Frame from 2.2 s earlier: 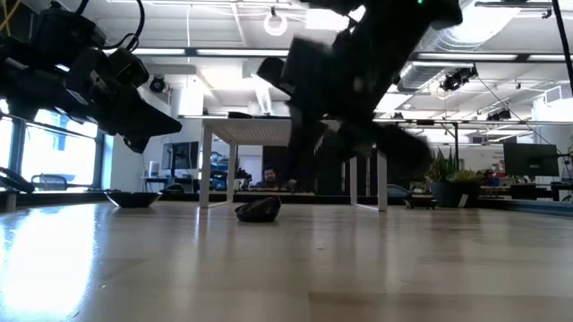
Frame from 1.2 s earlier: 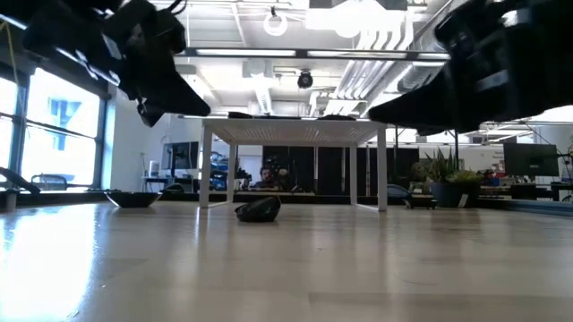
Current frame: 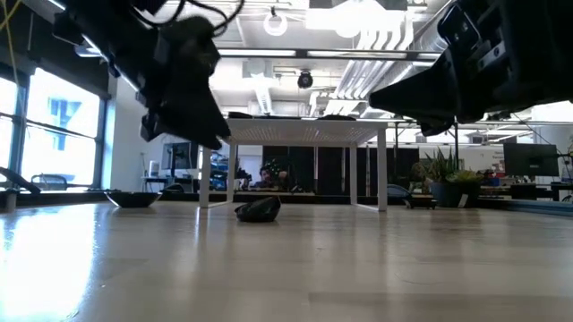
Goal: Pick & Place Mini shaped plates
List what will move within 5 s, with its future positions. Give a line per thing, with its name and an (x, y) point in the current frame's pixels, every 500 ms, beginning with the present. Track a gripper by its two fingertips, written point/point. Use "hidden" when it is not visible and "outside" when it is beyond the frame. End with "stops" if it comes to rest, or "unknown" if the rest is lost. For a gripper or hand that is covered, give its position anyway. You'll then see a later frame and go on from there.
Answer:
small black shaped dish: (258, 210) (258, 210) (258, 210) (261, 209) (271, 210) (273, 133) (259, 113) (245, 93) (242, 107) (241, 110) (241, 112)
robot's left gripper: (219, 147)/(227, 135) (241, 178)/(255, 174) (257, 189)/(270, 185) (259, 215)/(273, 213) (268, 215)/(269, 215) (276, 142)/(276, 142) (253, 83)/(253, 83) (248, 95)/(248, 95) (243, 107)/(243, 107) (242, 113)/(245, 111) (241, 104)/(247, 99)
robot's right gripper: (372, 99)/(372, 99) (375, 107)/(375, 107) (375, 104)/(375, 104) (376, 104)/(376, 104) (376, 107)/(376, 107) (378, 111)/(378, 111) stops

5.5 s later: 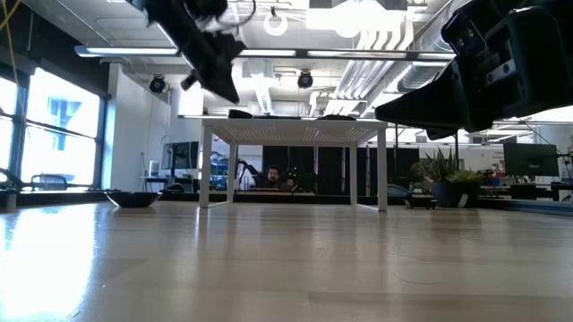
shallow black bowl: (133, 199) (133, 199) (133, 199) (133, 199) (133, 191) (132, 182) (132, 173) (162, 129) (219, 146) (267, 189) (275, 198)
robot's left gripper: (239, 101)/(239, 101) (223, 77)/(223, 77) (154, 122)/(154, 122) (135, 167)/(138, 167) (133, 189)/(138, 189) (134, 192)/(135, 192) (127, 163)/(127, 163) (140, 120)/(140, 120) (211, 129)/(211, 129) (242, 187)/(242, 187) (245, 195)/(249, 193)
robot's right gripper: (378, 113)/(378, 113) (381, 126)/(381, 126) (382, 129)/(382, 129) (383, 124)/(383, 125) (383, 124)/(383, 125) (383, 125)/(383, 125) (383, 125)/(383, 125) (400, 108)/(399, 108) (409, 103)/(409, 103) (410, 107)/(409, 107) (410, 108)/(409, 108)

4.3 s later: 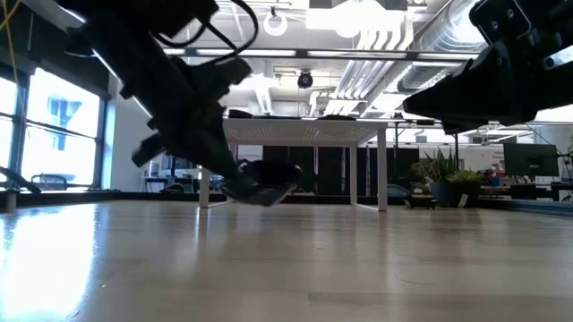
shallow black bowl: (261, 183) (274, 196) (276, 201) (277, 205) (278, 208) (278, 208) (277, 208) (289, 204) (296, 199) (331, 204) (352, 208)
robot's left gripper: (232, 175)/(232, 175) (248, 190)/(248, 190) (241, 185)/(248, 181) (237, 111)/(237, 110) (200, 109)/(200, 109) (194, 116)/(194, 116) stops
robot's right gripper: (409, 104)/(409, 104) (410, 108)/(410, 108) (408, 110)/(407, 110) (390, 118)/(390, 119) (346, 132)/(352, 140) (315, 182)/(324, 188) (305, 197)/(312, 202) (307, 202)/(308, 202) (312, 182)/(312, 182) (373, 181)/(374, 181) (373, 210)/(383, 212)

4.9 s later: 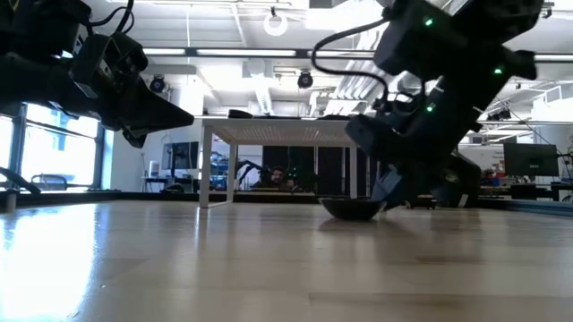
shallow black bowl: (352, 208) (353, 204) (326, 175) (323, 57) (335, 87) (329, 109) (337, 116) (337, 116) (331, 117) stops
robot's right gripper: (374, 205)/(383, 207) (365, 210)/(369, 211) (335, 170)/(335, 170) (339, 59)/(339, 60) (352, 87)/(352, 87) (349, 110)/(350, 110) (350, 111)/(355, 114) (351, 110)/(353, 111) (355, 93)/(355, 93) (338, 111)/(338, 111) (348, 120)/(348, 120)

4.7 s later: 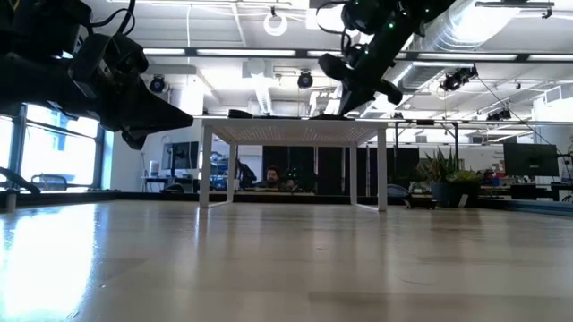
flat black footed plate: (421, 203) (421, 203) (421, 203) (421, 203) (421, 203) (422, 202) (423, 199) (415, 202) (412, 189) (407, 140) (371, 88)
robot's right gripper: (339, 114)/(339, 114) (349, 120)/(349, 120) (370, 92)/(370, 92) (429, 126)/(429, 126) (442, 173)/(449, 175) (439, 193)/(446, 195) (432, 203)/(438, 204) (429, 202)/(430, 202) (419, 182)/(419, 182) (419, 137)/(419, 137) (393, 68)/(393, 68)

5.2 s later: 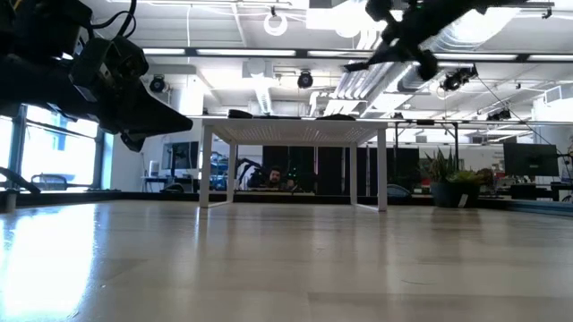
flat black footed plate: (356, 67) (313, 89) (290, 105) (287, 113) stops
robot's left gripper: (191, 124)/(191, 124) (191, 124)/(191, 124) (191, 124)/(191, 124) (191, 124)/(191, 124) (191, 124)/(191, 124) (189, 123)/(189, 123) (195, 118)/(195, 118) (197, 112)/(197, 112) (179, 114)/(179, 114) (160, 94)/(160, 94) (157, 94)/(157, 94)
robot's right gripper: (370, 63)/(370, 63) (313, 83)/(313, 83) (303, 98)/(303, 98) (299, 103)/(299, 103) (296, 102)/(300, 105) (307, 71)/(307, 72) (389, 72)/(389, 73) (428, 63)/(428, 63) (438, 68)/(438, 69) (443, 65)/(443, 65) (438, 71)/(438, 71)

